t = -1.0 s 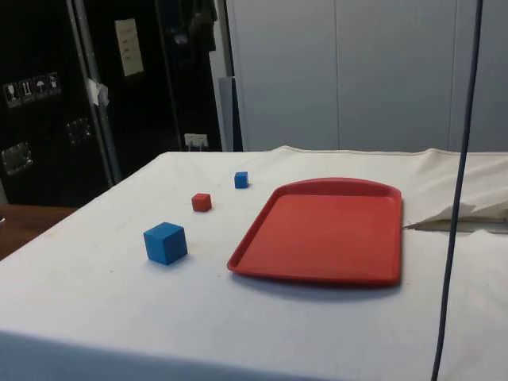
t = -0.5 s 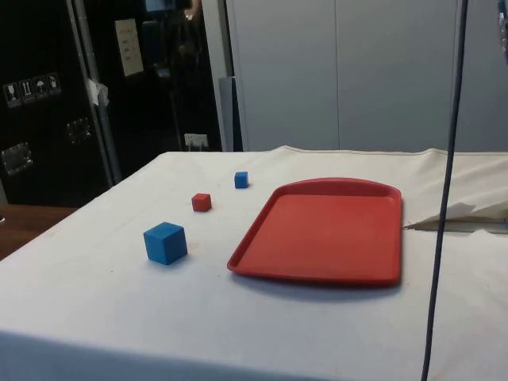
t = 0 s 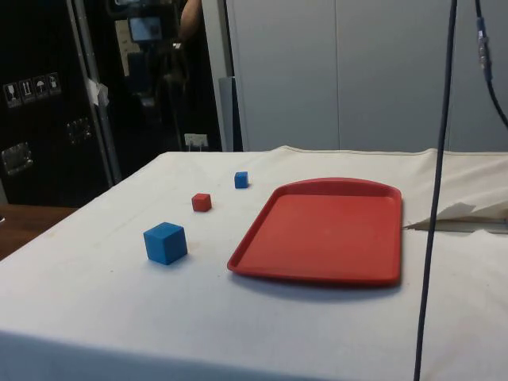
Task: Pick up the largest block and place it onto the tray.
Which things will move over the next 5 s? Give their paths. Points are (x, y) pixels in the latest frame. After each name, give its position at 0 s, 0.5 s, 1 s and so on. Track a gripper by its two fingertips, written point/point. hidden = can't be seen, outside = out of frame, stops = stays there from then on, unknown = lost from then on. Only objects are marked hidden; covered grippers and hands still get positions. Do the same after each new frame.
large blue cube: (165, 243) (165, 243) (165, 243) (165, 243) (165, 243) (167, 243) (169, 243) (167, 231) (167, 209) (184, 197) (210, 192)
black robot gripper: (152, 121)/(177, 106) (137, 156)/(164, 141) (135, 189)/(163, 172) (135, 213)/(163, 193) (143, 231)/(170, 209) (149, 242)/(172, 221) (155, 253)/(173, 233) (152, 241)/(171, 221) (152, 218)/(171, 198) (171, 206)/(186, 187) (197, 202)/(210, 183)

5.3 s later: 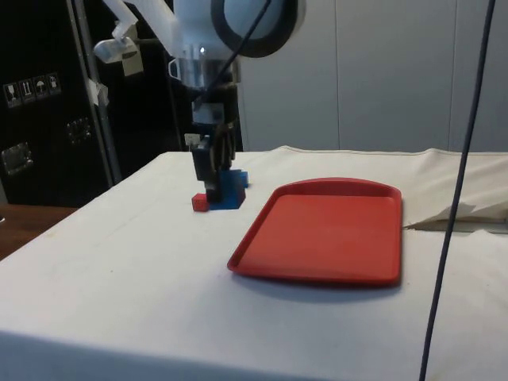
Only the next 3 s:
large blue cube: (226, 190) (257, 191) (283, 193) (294, 203) (304, 213) (313, 221) (313, 221)
black robot gripper: (214, 200)/(225, 180) (245, 201)/(254, 182) (273, 203)/(279, 184) (283, 210)/(289, 189) (293, 217)/(299, 195) (298, 220)/(304, 197) (283, 207)/(291, 186)

